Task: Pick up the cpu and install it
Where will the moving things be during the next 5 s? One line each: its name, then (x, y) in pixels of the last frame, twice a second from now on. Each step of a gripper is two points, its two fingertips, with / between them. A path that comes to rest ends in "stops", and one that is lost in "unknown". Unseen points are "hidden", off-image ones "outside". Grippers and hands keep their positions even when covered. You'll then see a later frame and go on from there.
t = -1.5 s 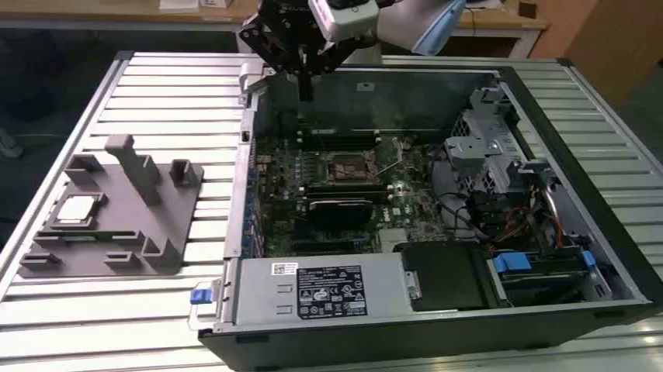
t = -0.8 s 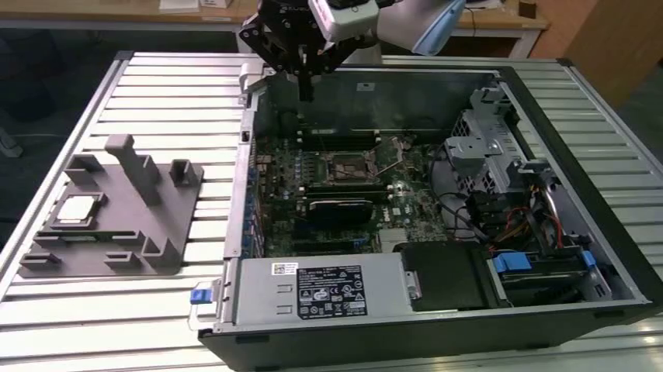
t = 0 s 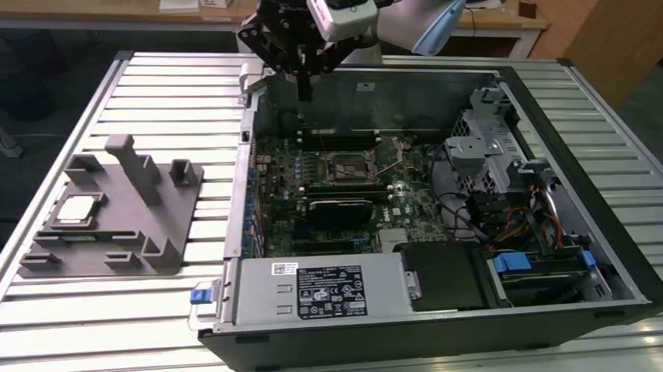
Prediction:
gripper: (305, 97)/(304, 97) (304, 97)/(304, 97) (303, 97)/(302, 97) (302, 97)/(302, 97) (301, 97)/(300, 97) (299, 97)/(298, 97) (297, 97)/(296, 97) (295, 97)/(295, 97) (293, 97)/(293, 97) stops

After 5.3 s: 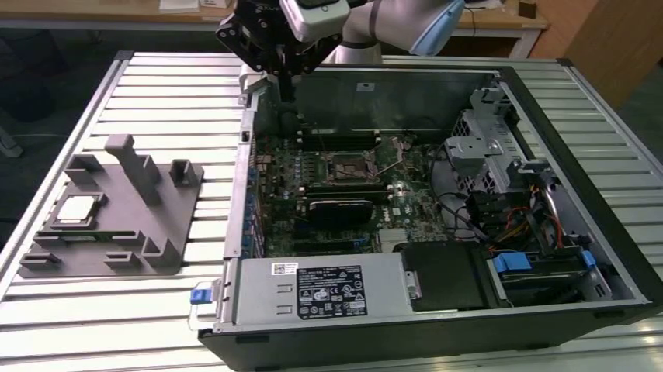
gripper: (287, 97)/(287, 97) (285, 97)/(284, 97) (282, 97)/(282, 97) (279, 97)/(279, 97) (276, 97)/(275, 97) (272, 97)/(272, 97) (269, 97)/(269, 97) (266, 97)/(265, 97) (263, 97)/(263, 97) (260, 97)/(259, 97) (257, 97)/(256, 97)

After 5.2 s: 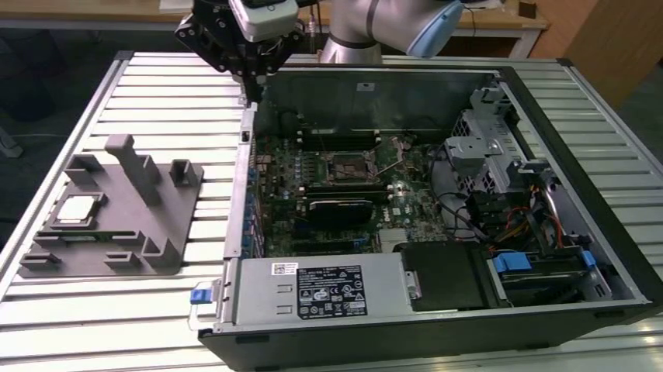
gripper: (255, 97)/(255, 97) (252, 97)/(252, 97) (248, 98)/(248, 98) (245, 98)/(245, 98) (241, 98)/(241, 98) (237, 98)/(236, 98) (232, 98)/(232, 98) (227, 98)/(227, 98) (223, 98)/(222, 98) (218, 98)/(218, 98) (214, 98)/(213, 98)

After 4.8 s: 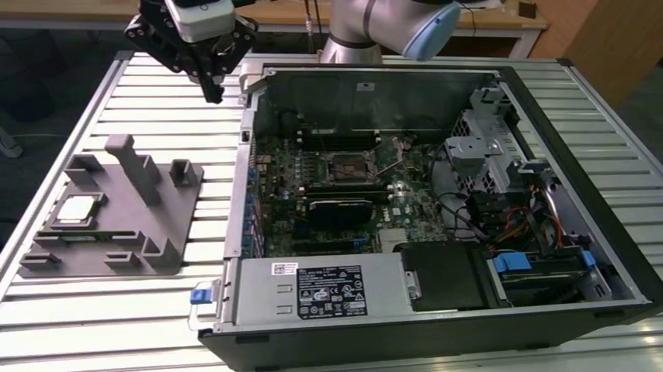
gripper: (216, 98)/(215, 98) (211, 98)/(211, 98) (207, 98)/(207, 98) (202, 98)/(202, 98) (197, 98)/(196, 98) (192, 98)/(191, 98) (187, 98)/(186, 98) (182, 99)/(182, 99) (178, 99)/(178, 99) (174, 99)/(173, 99) (169, 99)/(169, 99)

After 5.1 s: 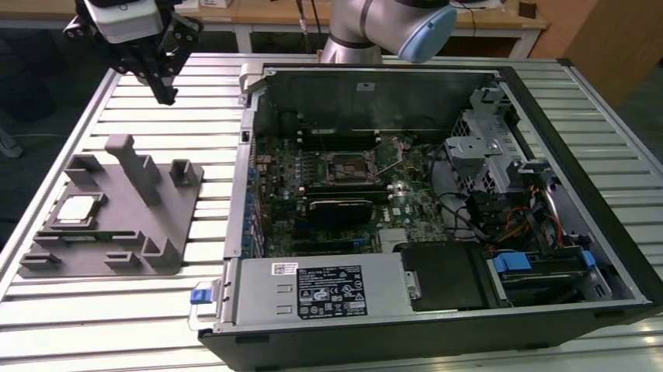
gripper: (168, 99)/(168, 99) (164, 99)/(163, 99) (161, 100)/(161, 99) (159, 100)/(158, 100) (156, 100)/(155, 100) (152, 100)/(152, 100) (148, 100)/(148, 100) (145, 101)/(145, 101) (142, 101)/(142, 101) (139, 101)/(138, 101) (135, 101)/(135, 101)

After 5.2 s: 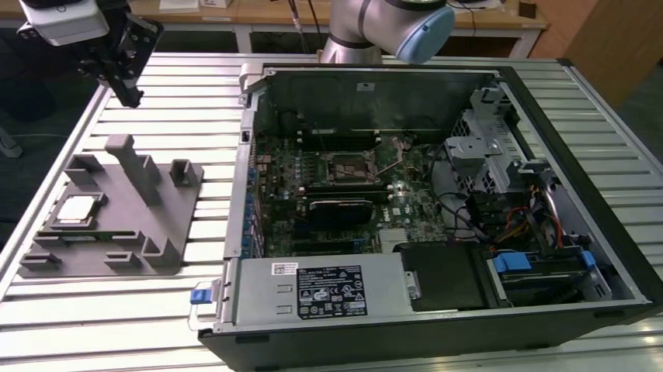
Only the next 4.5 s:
gripper: (134, 101)/(133, 101) (129, 102)/(128, 102) (122, 102)/(122, 102) (116, 102)/(115, 102) (110, 102)/(109, 102) (104, 103)/(103, 103) (98, 103)/(97, 103) (92, 104)/(92, 104) (89, 107)/(88, 107) (85, 110)/(84, 110)

